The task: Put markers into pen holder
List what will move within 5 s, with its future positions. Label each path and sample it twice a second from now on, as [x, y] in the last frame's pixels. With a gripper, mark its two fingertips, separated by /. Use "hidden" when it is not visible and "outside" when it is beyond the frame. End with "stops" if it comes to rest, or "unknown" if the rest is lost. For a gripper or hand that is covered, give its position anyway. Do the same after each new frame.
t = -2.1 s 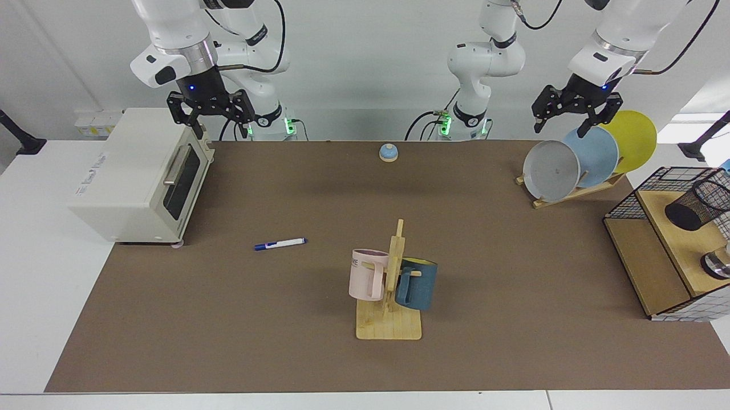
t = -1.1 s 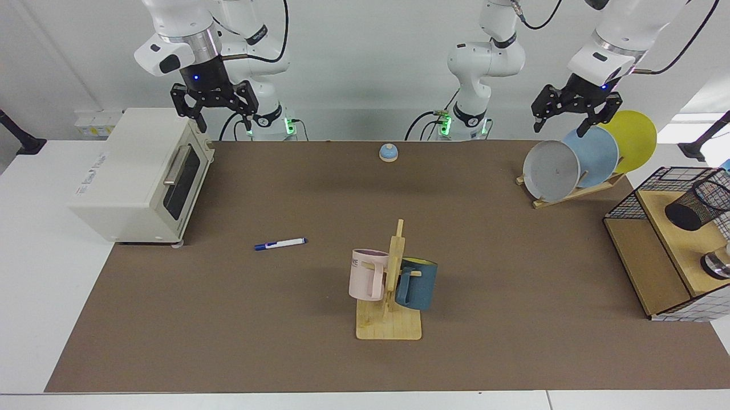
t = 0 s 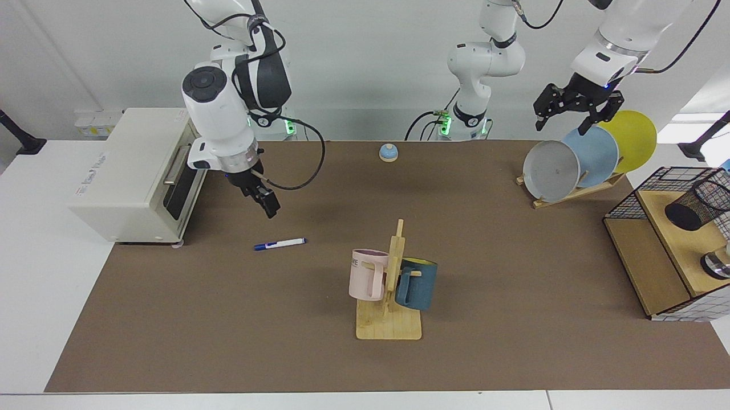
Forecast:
white marker with blue cap: [281, 244] [281, 244] [281, 244] [281, 244] [281, 244] [281, 244] [281, 244] [280, 239] [278, 225] [289, 194] [323, 165]
robot's right gripper: [250, 197]/[273, 218] [262, 215]/[274, 239] [264, 227]/[269, 251] [268, 236]/[273, 260] [269, 239]/[273, 259] [270, 243]/[273, 257] [272, 248]/[272, 252] [272, 248]/[272, 252] [270, 234]/[271, 238] [278, 198]/[280, 202] [311, 171]/[314, 175]

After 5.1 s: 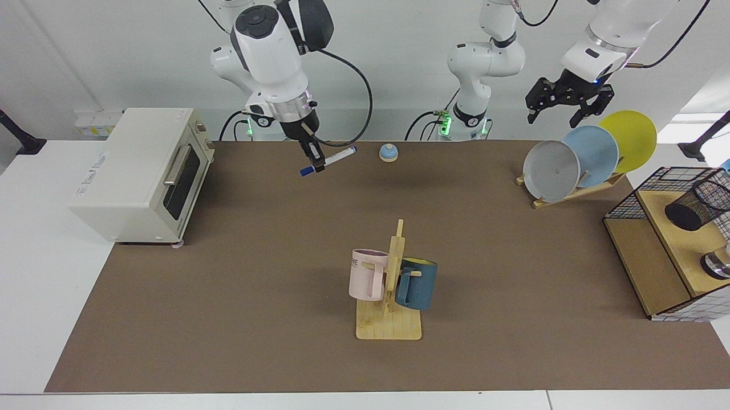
white marker with blue cap: [328, 161] [355, 146] [369, 144] [375, 150] [388, 156] [392, 157] [396, 156] [405, 153] stops
robot's left gripper: [531, 122]/[571, 126] [514, 123]/[551, 121] [486, 124]/[512, 111] [483, 121]/[514, 114] [481, 113]/[519, 123] [477, 112]/[508, 137] [439, 120]/[464, 146] [420, 126]/[439, 151] [410, 129]/[426, 153] [405, 136]/[420, 159] [405, 137]/[418, 159]
robot's right gripper: [318, 167]/[321, 171] [352, 144]/[354, 148] [359, 149]/[359, 153] [362, 152]/[363, 157] [376, 161]/[377, 165] [381, 161]/[382, 165] [382, 161]/[382, 165] [394, 156]/[395, 160] stops

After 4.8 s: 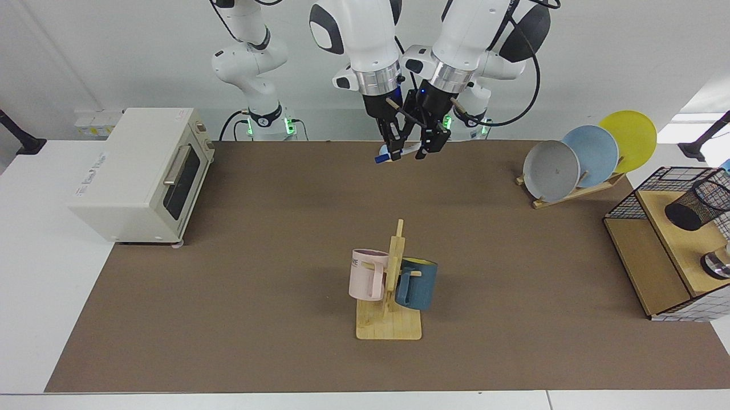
white marker with blue cap: [405, 150] [404, 150] [408, 150] [410, 149] [411, 148] [411, 148] [412, 147] [420, 149] [441, 153] [487, 157] [526, 152]
robot's left gripper: [405, 137]/[419, 159] [405, 138]/[418, 159] [406, 138]/[418, 158] [409, 146]/[416, 156] [412, 150]/[416, 155] [412, 150]/[416, 155] [413, 149]/[416, 154] [420, 149]/[424, 154] [442, 154]/[446, 158] [486, 154]/[493, 158] [524, 147]/[532, 150]
robot's right gripper: [394, 156]/[396, 160] [393, 156]/[396, 160] [399, 156]/[401, 159] [400, 155]/[403, 158] [401, 154]/[404, 158] [401, 154]/[404, 158] [400, 148]/[409, 161] [397, 142]/[411, 161] [385, 142]/[403, 161] [350, 135]/[374, 152] [318, 139]/[350, 149]

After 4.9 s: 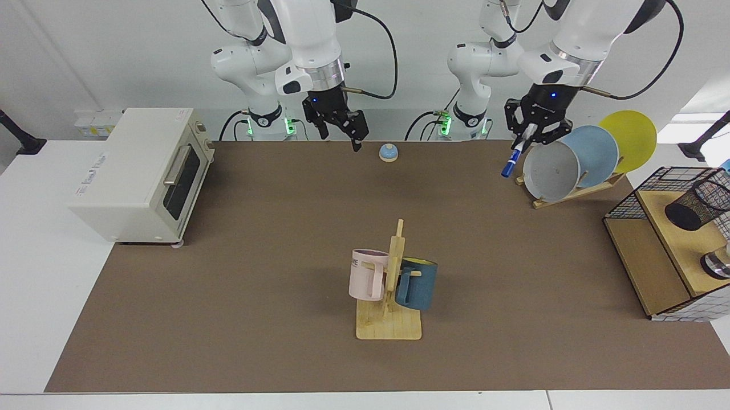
white marker with blue cap: [517, 154] [559, 148] [603, 142] [650, 141] [709, 145] hidden hidden [728, 198] [722, 201] [715, 205] [714, 206]
robot's left gripper: [514, 149]/[522, 152] [557, 141]/[564, 144] [599, 137]/[607, 140] [644, 134]/[652, 137] [724, 133]/outside outside outside outside outside [725, 200]/[729, 206] [720, 194]/outside
robot's right gripper: [327, 139]/[357, 150] [293, 145]/[329, 149] [257, 159]/[296, 157] [238, 167]/[277, 166] [236, 177]/[275, 177] stops

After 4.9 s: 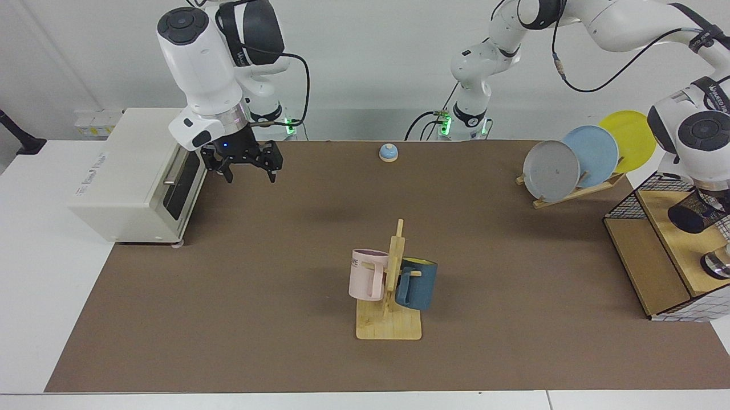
robot's left gripper: [722, 197]/outside [720, 194]/outside [725, 189]/outside outside [706, 150]/outside [671, 133]/[715, 153] [602, 135]/[648, 150] [541, 131]/[584, 140] [529, 128]/[570, 136] [531, 127]/[572, 135] [541, 126]/[583, 133]
robot's right gripper: [233, 181]/[273, 181] [236, 182]/[275, 181] [236, 182]/[276, 181] [236, 182]/[275, 181] [233, 183]/[273, 182] [228, 169]/[268, 169] [224, 147]/[265, 148] [219, 146]/[259, 147] stops

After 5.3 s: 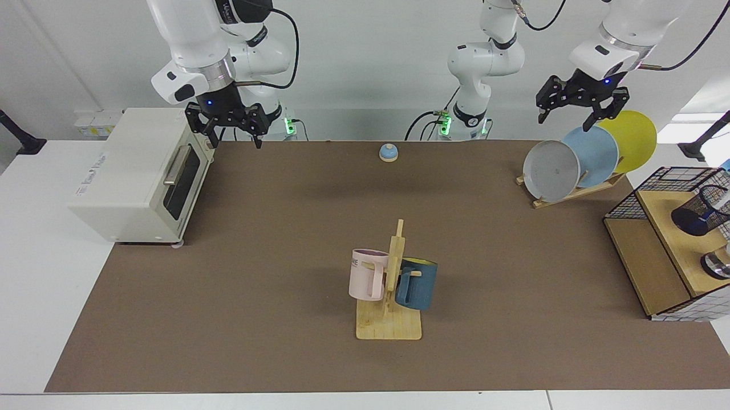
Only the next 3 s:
robot's left gripper: [542, 122]/[584, 129] [545, 119]/[586, 126] [545, 125]/[587, 131] [540, 131]/[580, 136] [544, 135]/[584, 139] [545, 136]/[585, 141] [546, 142]/[587, 145]

